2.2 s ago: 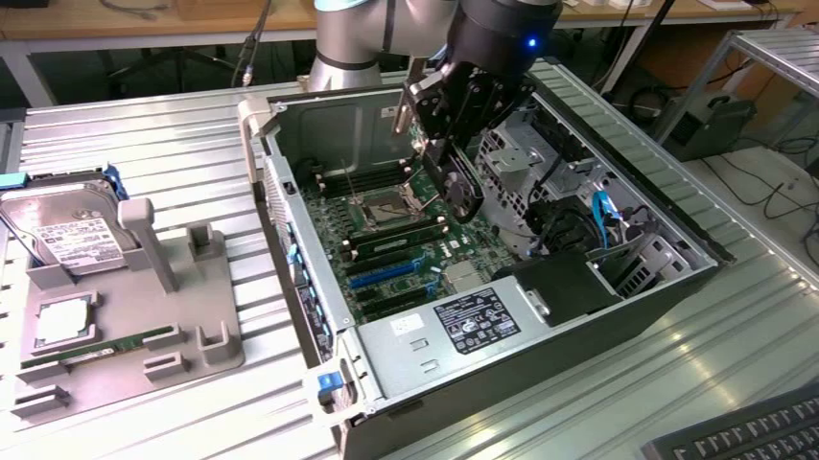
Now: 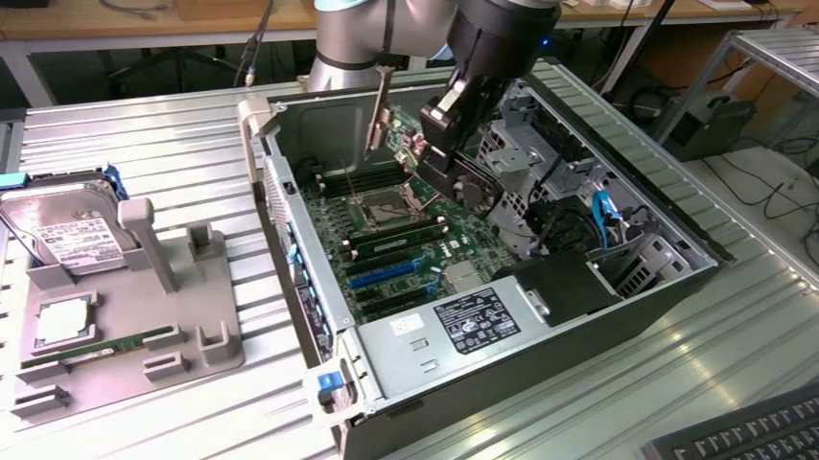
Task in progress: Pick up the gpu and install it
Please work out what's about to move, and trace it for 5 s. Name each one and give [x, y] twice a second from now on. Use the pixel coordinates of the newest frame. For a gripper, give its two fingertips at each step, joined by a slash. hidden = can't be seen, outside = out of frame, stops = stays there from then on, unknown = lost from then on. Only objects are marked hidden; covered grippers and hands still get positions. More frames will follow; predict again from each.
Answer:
graphics card: [434, 160] [433, 161] [433, 162] [432, 163] [431, 165] [431, 167] [431, 169] [431, 171] [429, 176] [427, 181] [424, 187]
gripper: [448, 159]/[439, 167] [448, 159]/[441, 168] [448, 160]/[442, 169] [447, 161]/[444, 171] [447, 162]/[445, 172] [446, 162]/[446, 173] [446, 163]/[447, 174] [445, 164]/[448, 175] [445, 165]/[449, 176] [443, 167]/[449, 179] [438, 173]/[443, 184]

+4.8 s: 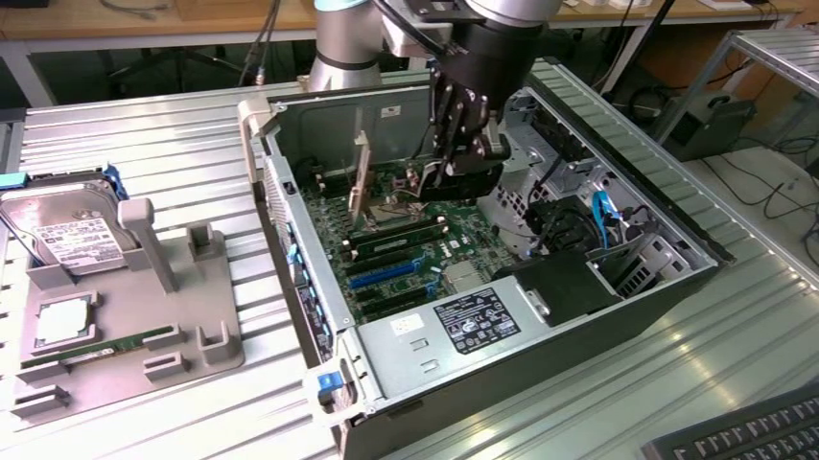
graphics card: [426, 184] [421, 191] [416, 198] [411, 204] [407, 211] [403, 218] [398, 224] [394, 229] [390, 233] [388, 236] [387, 240]
gripper: [440, 170]/[445, 182] [434, 177]/[439, 188] [424, 184]/[429, 196] [420, 191]/[425, 203] [419, 197]/[425, 209] [414, 206]/[420, 218] [409, 212]/[414, 224] [407, 218]/[412, 230] [403, 222]/[409, 234] [399, 225]/[404, 236] [396, 230]/[402, 241]

